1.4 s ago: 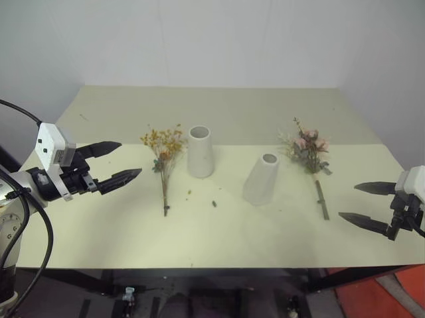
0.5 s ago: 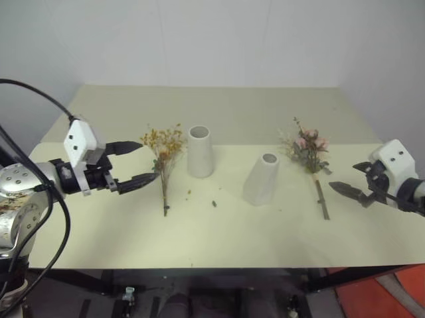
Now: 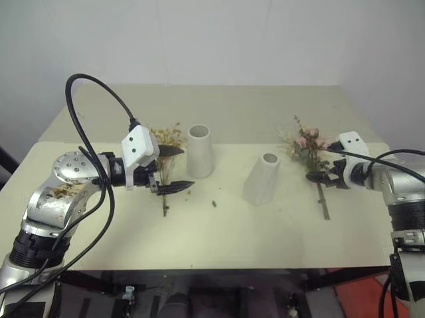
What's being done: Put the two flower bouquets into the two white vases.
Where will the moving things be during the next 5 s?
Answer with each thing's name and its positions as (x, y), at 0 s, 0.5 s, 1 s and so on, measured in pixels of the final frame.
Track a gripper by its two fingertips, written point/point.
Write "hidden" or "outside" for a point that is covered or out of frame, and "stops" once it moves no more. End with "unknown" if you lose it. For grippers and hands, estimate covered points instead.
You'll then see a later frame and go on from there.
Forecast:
pink rose bouquet: (309, 159) (332, 115) (355, 70) (373, 33) (338, 38) (315, 41) (304, 46) (298, 53) (297, 59) (297, 62) (297, 64)
right gripper: (326, 148)/(305, 176) (336, 121)/(320, 138) (345, 94)/(335, 100) (357, 58)/(351, 55) (320, 73)/(315, 71) (297, 83)/(292, 81) (287, 90)/(282, 89) (280, 102)/(275, 100) (279, 110)/(274, 109) (279, 112)/(274, 111) (280, 114)/(274, 113)

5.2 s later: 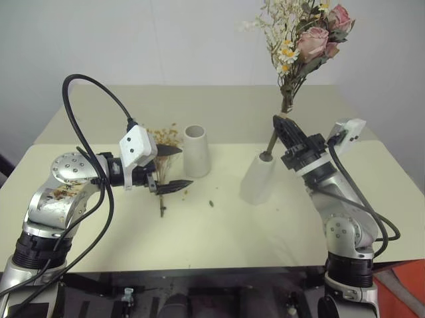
pink rose bouquet: (297, 68) (289, 81) (282, 95) (277, 106) (284, 108) (287, 107) (291, 108) (292, 108) (292, 108) (301, 109) (296, 109)
yellow flower bouquet: (163, 160) (163, 160) (163, 160) (163, 160) (163, 160) (164, 160) (166, 160) (168, 157) (159, 123) (127, 28) (163, 29)
left gripper: (183, 150)/(193, 181) (184, 151)/(194, 181) (185, 151)/(196, 182) (181, 149)/(194, 178) (157, 145)/(178, 166) (146, 167)/(167, 178) (159, 175)/(175, 182) (162, 175)/(169, 176) (152, 143)/(157, 144) (133, 57)/(139, 57) (170, 55)/(175, 55)
right gripper: (280, 117)/(274, 116) (282, 124)/(270, 128) (284, 131)/(266, 139) (285, 141)/(263, 156) (283, 162)/(267, 188) (279, 163)/(268, 191) (276, 170)/(265, 198) (279, 170)/(266, 199) (279, 167)/(266, 195) (279, 162)/(262, 190) (280, 164)/(259, 190)

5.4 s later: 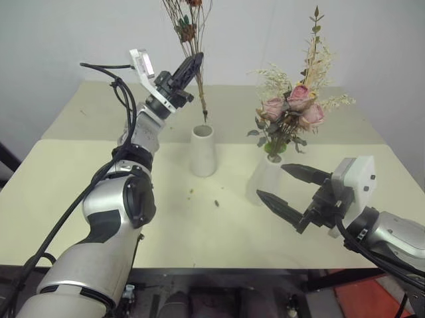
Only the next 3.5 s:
yellow flower bouquet: (191, 30) (200, 48) (205, 62) (210, 81) (212, 91) (215, 102) (216, 110) (215, 109)
left gripper: (199, 54)/(203, 53) (203, 76)/(208, 76) (205, 91)/(212, 94) (197, 101)/(212, 111) (170, 120)/(183, 138) (144, 139)/(154, 164) (121, 154)/(131, 186) (111, 156)/(127, 189)
right gripper: (281, 166)/(256, 190) (283, 167)/(258, 191) (284, 169)/(259, 193) (282, 170)/(258, 194) (310, 172)/(287, 199) (338, 175)/(316, 204) (371, 176)/(351, 205) (370, 174)/(354, 204)

